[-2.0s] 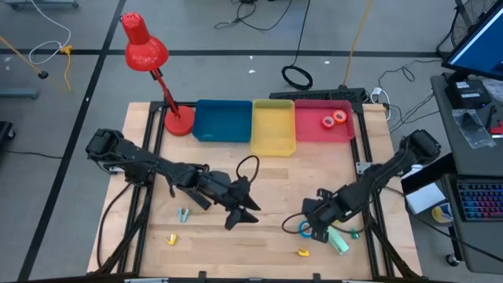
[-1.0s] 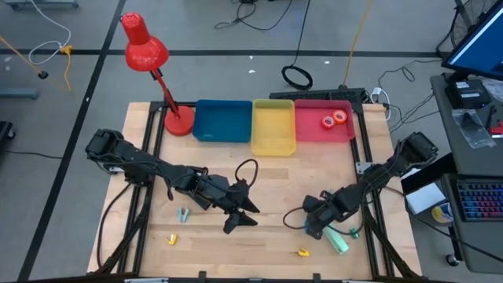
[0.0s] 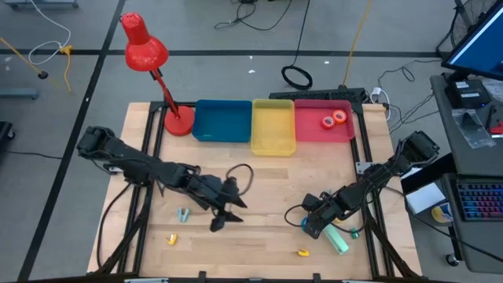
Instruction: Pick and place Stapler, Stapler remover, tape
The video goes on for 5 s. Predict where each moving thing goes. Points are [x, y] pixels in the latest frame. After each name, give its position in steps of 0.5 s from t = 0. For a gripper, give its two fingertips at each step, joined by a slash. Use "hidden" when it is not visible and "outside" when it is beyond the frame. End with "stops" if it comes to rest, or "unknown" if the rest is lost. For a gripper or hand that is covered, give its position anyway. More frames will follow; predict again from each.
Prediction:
blue tape roll: [307, 224] [305, 222] [298, 209] hidden [303, 108] [302, 111] hidden hidden [302, 113] stops
robot's left gripper: [247, 207]/[244, 221] [215, 193]/[211, 205] [204, 189]/[198, 201] [203, 190]/[197, 202] [204, 187]/[199, 199] [204, 186]/[199, 198] [204, 186]/[199, 198] [204, 186]/[199, 198] [204, 187]/[199, 199] [203, 189]/[198, 201] [202, 193]/[196, 205]
robot's right gripper: [312, 220]/[315, 215] [310, 217]/[313, 213] [300, 196]/[301, 195] [308, 124]/[308, 122] [309, 102]/[310, 101] [305, 107]/[306, 106] [304, 107]/[306, 105] [303, 107]/[306, 103] [305, 122]/[309, 115] [329, 172]/[333, 165] [348, 191]/[354, 186]

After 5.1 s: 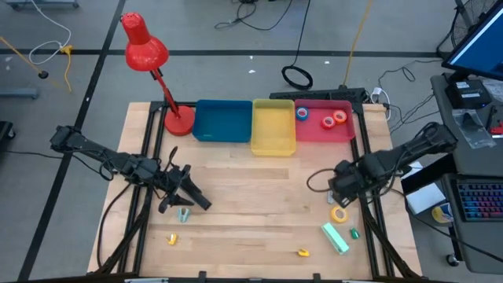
yellow tape roll: [339, 214] [339, 214] [339, 214] [339, 214] [339, 214] [326, 196] [316, 150] [315, 122] stops
robot's right gripper: [351, 193]/[357, 188] [346, 206]/[351, 201] [343, 208]/[348, 203] [342, 211]/[348, 205] [343, 211]/[346, 208] [337, 212]/[338, 211] [319, 142]/[320, 141] [320, 118]/[321, 118] [315, 122]/[316, 121] stops

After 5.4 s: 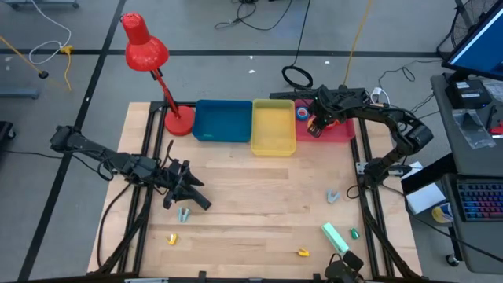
robot's right gripper: [315, 123]/[318, 119] [317, 123]/[322, 118] [333, 167]/[338, 165] [336, 190]/[341, 189] [323, 194]/[327, 191] [315, 203]/[318, 198] [328, 234]/[332, 229] [345, 238]/[351, 232] [353, 238]/[358, 232] [348, 237]/[354, 232] [341, 240]/[351, 232]

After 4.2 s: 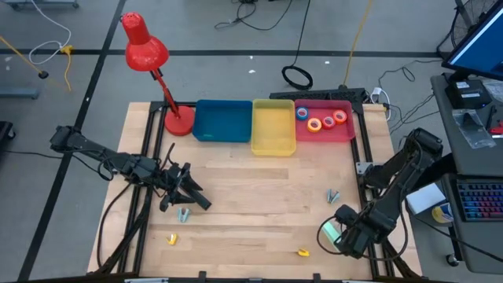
mint green stapler: [335, 238] [335, 238] [335, 238] [335, 238] [335, 236] [332, 234] [319, 222] [303, 200] [288, 178] [280, 180] [273, 182]
robot's left gripper: [203, 191]/[196, 203] [203, 191]/[196, 203] [203, 191]/[196, 203] [203, 191]/[196, 203] [203, 191]/[196, 203] [202, 188]/[194, 200] [197, 167]/[189, 178] [209, 159]/[204, 169] [242, 163]/[245, 176] [261, 167]/[264, 180] [268, 169]/[270, 181]
robot's right gripper: [352, 239]/[358, 233] [345, 238]/[352, 233] [336, 246]/[347, 237] [334, 245]/[344, 237] [334, 241]/[345, 233] [334, 243]/[338, 240] [316, 228]/[319, 225] [295, 195]/[297, 190] [290, 181]/[290, 176] [280, 185]/[280, 180] [271, 187]/[271, 182]

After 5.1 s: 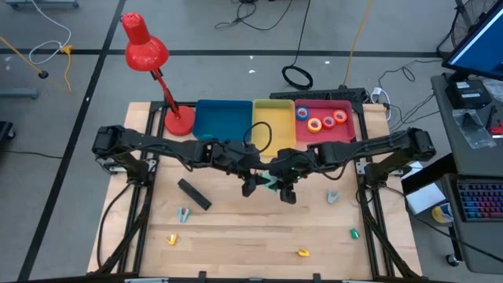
mint green stapler: [272, 182] [269, 182] [263, 179] [245, 157] [232, 122] [229, 114] [228, 110] [228, 111] [226, 111] [223, 113] [222, 114]
robot's left gripper: [269, 168]/[271, 180] [265, 173]/[267, 184] [266, 177]/[267, 183] [245, 149]/[248, 156] [231, 119]/[236, 124] [228, 108]/[233, 113] [227, 107]/[230, 112] [227, 108]/[229, 113] [225, 108]/[228, 113] [218, 105]/[223, 114] [217, 109]/[223, 118]
robot's right gripper: [269, 188]/[269, 182] [264, 188]/[264, 183] [264, 190]/[264, 184] [272, 193]/[274, 177] [277, 190]/[278, 174] [278, 185]/[279, 169] [275, 176]/[278, 161] [273, 172]/[277, 157] stops

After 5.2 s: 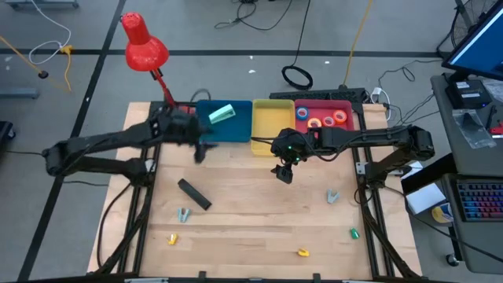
black stapler: [195, 194] [195, 194] [195, 194] [195, 194] [196, 194] [198, 191] [220, 155] [228, 129] [233, 120] [229, 123] [226, 125]
robot's left gripper: [217, 133]/[220, 144] [211, 172]/[207, 185] [210, 188]/[205, 200] [204, 190]/[199, 202] [204, 191]/[199, 202] [203, 193]/[201, 200] [225, 152]/[226, 160] [235, 117]/[237, 124] [239, 115]/[240, 122] [233, 120]/[234, 126] [231, 123]/[232, 128]
robot's right gripper: [271, 171]/[274, 157] [271, 171]/[274, 157] [269, 171]/[273, 156] [269, 171]/[273, 156] [268, 171]/[272, 156] [268, 171]/[272, 156] [270, 172]/[273, 158] [270, 173]/[273, 159] [268, 172]/[270, 158] [263, 168]/[264, 153] [261, 168]/[263, 152]

